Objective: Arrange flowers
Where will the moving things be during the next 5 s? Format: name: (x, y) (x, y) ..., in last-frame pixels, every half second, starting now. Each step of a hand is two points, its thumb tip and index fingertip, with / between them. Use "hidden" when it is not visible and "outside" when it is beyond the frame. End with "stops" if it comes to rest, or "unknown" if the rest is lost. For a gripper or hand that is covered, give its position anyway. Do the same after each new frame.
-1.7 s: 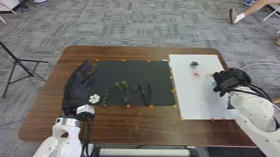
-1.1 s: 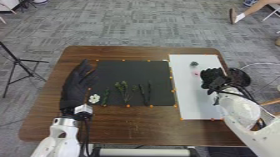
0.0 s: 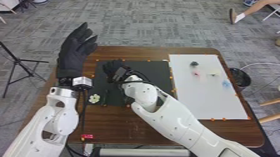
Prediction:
left robot hand: (97, 44)/(97, 36) (97, 44)/(97, 36) (98, 43)/(97, 35) (98, 48)/(98, 39) (98, 59)/(97, 52) (99, 69)/(97, 62) (99, 69)/(98, 62) (98, 69)/(97, 62) (98, 69)/(97, 62) (97, 69)/(96, 62) (93, 70)/(92, 61)
right robot hand: (109, 80)/(104, 68) (109, 81)/(103, 68) (108, 82)/(103, 67) (125, 81)/(123, 64) (179, 82)/(183, 66) (223, 84)/(231, 69) (227, 90)/(230, 73) (221, 89)/(227, 77) (218, 89)/(223, 77) (217, 90)/(219, 78) (187, 84)/(185, 72)

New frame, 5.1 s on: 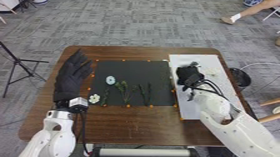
pink flower: hidden (196, 74) (196, 74) (196, 74) (196, 74) (196, 74) (196, 74) (196, 74) (196, 74) hidden (188, 70)
left robot hand: (92, 70)/(91, 61) (78, 75)/(77, 67) (78, 85)/(78, 77) (82, 81)/(82, 73) (87, 81)/(87, 73) (81, 78)/(81, 69) (78, 89)/(77, 80) stops
right robot hand: (179, 83)/(177, 71) (125, 73)/(122, 58) (120, 83)/(115, 71) (118, 85)/(114, 73) (118, 86)/(115, 72) (153, 67)/(155, 51) (192, 68)/(195, 53) (195, 74)/(197, 61) (194, 76)/(195, 64) (190, 75)/(191, 63) (187, 72)/(188, 61)

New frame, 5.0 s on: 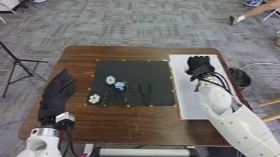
pink flower: (188, 70) (147, 72) (134, 81) (134, 84) stops
large cream flower: hidden (213, 73) (213, 73) (213, 73) (213, 73) (213, 73) hidden hidden (162, 72) (150, 74) (140, 77)
right robot hand: (187, 72)/(188, 61) (150, 76)/(147, 64) (136, 83)/(133, 71) (134, 83)/(133, 70) (161, 75)/(163, 61) (200, 74)/(203, 59) (211, 77)/(214, 64) (206, 77)/(207, 66) (173, 78)/(172, 66) (153, 80)/(150, 68) (143, 83)/(140, 71)

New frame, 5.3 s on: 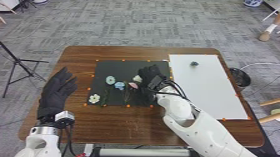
large cream flower: (139, 79) (143, 79) (147, 78) (150, 78) stops
dark blue-green flower: (194, 64) hidden hidden hidden hidden (192, 68) (179, 76) (167, 84) (159, 89) stops
left robot hand: (77, 86)/(76, 77) (76, 86)/(76, 77) (76, 86)/(76, 77) (76, 86)/(76, 78) (76, 86)/(76, 78) (77, 87)/(76, 78) (77, 87)/(77, 78) (78, 86)/(77, 78) (80, 87)/(79, 78) (89, 84)/(88, 74) (100, 81)/(96, 67)
right robot hand: (142, 84)/(139, 72) (154, 79)/(153, 65) (166, 73)/(167, 57) (178, 69)/(181, 53) (189, 72)/(189, 59) (190, 72)/(189, 61) (180, 79)/(178, 68) (169, 86)/(167, 75) (170, 88)/(166, 75) (197, 78)/(189, 60) (210, 68)/(210, 44)

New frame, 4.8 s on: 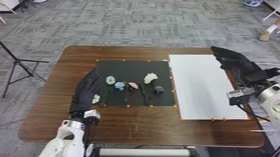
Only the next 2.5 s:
left robot hand: (99, 81)/(98, 68) (100, 80)/(94, 67) (98, 80)/(90, 66) (96, 81)/(89, 66) (94, 83)/(88, 70) (92, 84)/(87, 74)
right robot hand: (221, 67)/(212, 48) (204, 71)/(210, 44) (205, 76)/(214, 50) (207, 80)/(216, 54) (204, 80)/(213, 54) (201, 80)/(210, 54)

